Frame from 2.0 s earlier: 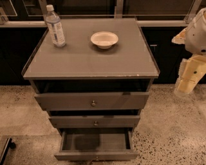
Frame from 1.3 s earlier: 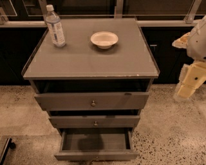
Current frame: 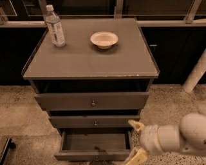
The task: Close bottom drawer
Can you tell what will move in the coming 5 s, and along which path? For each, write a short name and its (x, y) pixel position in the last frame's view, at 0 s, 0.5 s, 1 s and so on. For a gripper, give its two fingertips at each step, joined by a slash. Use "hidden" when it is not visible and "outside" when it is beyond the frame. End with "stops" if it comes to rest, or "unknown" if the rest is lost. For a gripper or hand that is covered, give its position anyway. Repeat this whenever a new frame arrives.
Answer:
robot gripper with yellow fingers: (129, 121)/(124, 164) (118, 144)/(114, 164) (115, 150)/(112, 164) (112, 154)/(110, 164) (108, 162)/(108, 164) (113, 154)/(113, 157) (117, 147)/(118, 150) (119, 147)/(119, 150) (122, 149)/(123, 151) (123, 151)/(124, 154) (123, 155)/(123, 158)

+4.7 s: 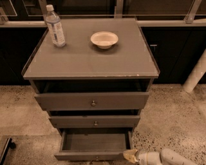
gray wooden drawer with knob: (96, 144) (96, 144) (96, 144) (96, 144) (96, 144) (96, 139) (96, 135) (96, 131) (96, 129) stops
robot gripper with yellow fingers: (123, 152)/(124, 155) (122, 157)/(123, 159) (122, 158)/(123, 160) (122, 158)/(123, 160) (122, 157)/(123, 160) (123, 152)/(123, 154) (122, 146)/(123, 148) (122, 141)/(122, 143) (122, 139)/(122, 141) (122, 138)/(122, 140) (122, 142)/(123, 144)

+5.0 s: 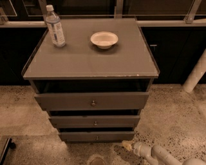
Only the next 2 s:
robot gripper with yellow fingers: (122, 142)/(123, 144) (124, 148)/(124, 150) (125, 149)/(123, 152) (127, 148)/(122, 154) (128, 147)/(121, 155)

